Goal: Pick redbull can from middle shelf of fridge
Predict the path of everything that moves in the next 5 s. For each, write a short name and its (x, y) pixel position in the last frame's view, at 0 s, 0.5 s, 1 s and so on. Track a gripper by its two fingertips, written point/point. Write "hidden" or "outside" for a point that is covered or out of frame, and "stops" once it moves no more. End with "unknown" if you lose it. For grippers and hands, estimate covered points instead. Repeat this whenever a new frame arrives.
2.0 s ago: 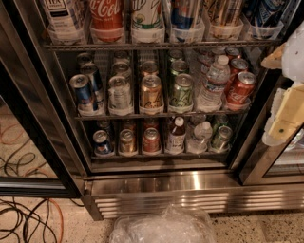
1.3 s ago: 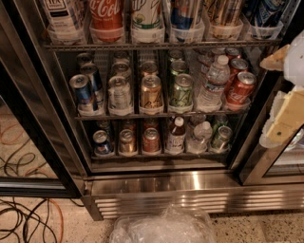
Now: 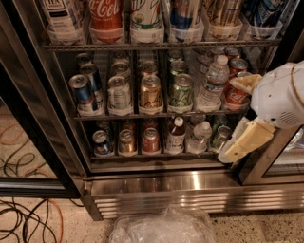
robot gripper with yellow fingers: (220, 160)/(230, 82) (215, 161)/(227, 84) (209, 159)/(227, 85) (193, 157)/(220, 89) (172, 154)/(210, 94) (153, 153)/(199, 97) (132, 153)/(184, 101) (126, 152)/(180, 102) (123, 153)/(179, 106) (120, 153)/(180, 111) (115, 149)/(177, 110)

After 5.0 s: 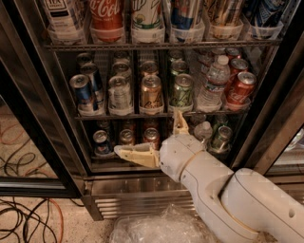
robot gripper with yellow fingers: (115, 149)/(177, 110) (111, 150)/(175, 111) (100, 153)/(167, 112) (81, 160)/(151, 119) (78, 159)/(149, 120) (73, 156)/(144, 119) (64, 150)/(135, 118) (63, 147)/(133, 116) (62, 143)/(131, 115) (60, 139)/(128, 113) (57, 136)/(124, 112)

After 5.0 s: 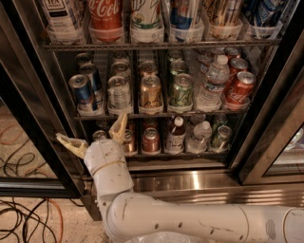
robot gripper with yellow fingers: (57, 136)/(124, 112) (55, 133)/(122, 110) (63, 127)/(113, 110) (75, 118)/(101, 110) (77, 116)/(100, 110) (72, 118)/(103, 108) (68, 118)/(102, 106) (67, 110)/(97, 100) (67, 105)/(95, 95) (67, 100)/(95, 90) (68, 95)/(97, 85)

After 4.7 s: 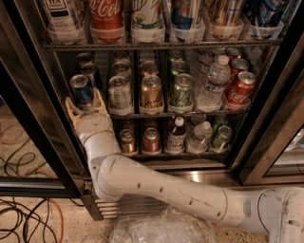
blue and silver Red Bull can: (84, 94) (84, 94) (85, 93) (86, 93) (86, 93) (87, 91) (87, 90) (86, 86) (86, 84) (88, 86) (95, 95)
blue and silver Red Bull can: (93, 83) (91, 82) (87, 82) (84, 82) (82, 82) (83, 82) (84, 83) (85, 83) (85, 84) stops
robot gripper with yellow fingers: (67, 98)/(95, 89) (68, 93)/(98, 83) (70, 90)/(97, 81) (72, 88)/(95, 81) (74, 88)/(95, 82) (73, 87)/(95, 81) (73, 86)/(96, 80) (72, 82)/(95, 75) (72, 80)/(95, 73) (73, 83)/(97, 74) (78, 93)/(104, 83)

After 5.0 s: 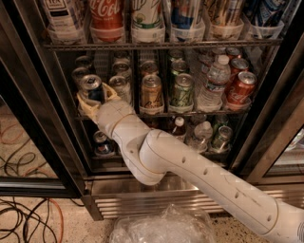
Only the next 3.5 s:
blue and silver Red Bull can: (95, 95) (100, 102) (105, 109) (110, 115) (115, 121) (125, 129) (133, 137) (137, 142)
blue and silver Red Bull can: (85, 86) (85, 87) (85, 89) (84, 91) stops
blue and silver Red Bull can: (87, 74) (87, 75) (87, 76) (87, 78) (86, 79) stops
robot gripper with yellow fingers: (78, 93)/(104, 83) (84, 102)/(109, 91) (89, 109)/(115, 96) (93, 116)/(120, 102) (98, 123)/(125, 107) (108, 130)/(136, 114) (115, 137)/(144, 122) (119, 142)/(148, 128)

